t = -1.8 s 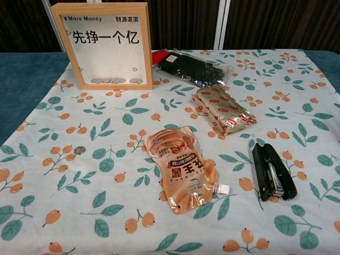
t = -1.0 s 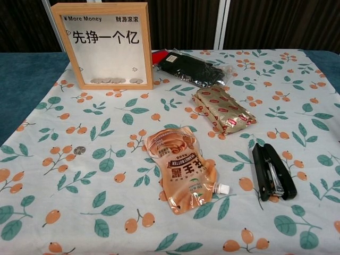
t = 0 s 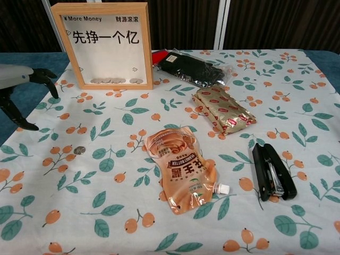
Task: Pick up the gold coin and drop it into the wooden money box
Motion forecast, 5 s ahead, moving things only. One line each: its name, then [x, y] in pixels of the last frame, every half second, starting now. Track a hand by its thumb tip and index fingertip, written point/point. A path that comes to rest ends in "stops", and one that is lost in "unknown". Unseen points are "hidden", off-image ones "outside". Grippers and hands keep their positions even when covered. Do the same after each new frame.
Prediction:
small metallic coin: [80, 150] [80, 150] [80, 150] [80, 150] [80, 149] [80, 149] [79, 147] [79, 143] [81, 123] [96, 56] hidden
silver and black robot hand: [37, 129]/[56, 97] [62, 140]/[80, 110] [71, 149]/[90, 120] [75, 151]/[93, 123] [79, 152]/[95, 126] [81, 154]/[96, 131] [82, 152]/[89, 140] [82, 145]/[83, 142] [85, 126]/[85, 123] [103, 62]/[102, 57] outside

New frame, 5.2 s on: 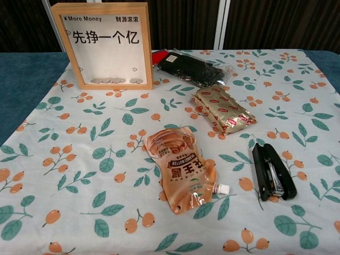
small metallic coin: hidden hidden hidden hidden [98, 1] [100, 1] [103, 2] [103, 2] [105, 3] [129, 81] [129, 81]
silver and black robot hand: outside outside outside outside [99, 1]/[101, 0] [101, 3]/[103, 1] [103, 3]/[105, 1] [103, 2]/[106, 0] [103, 1]/[108, 1] [104, 0]/[112, 2] outside

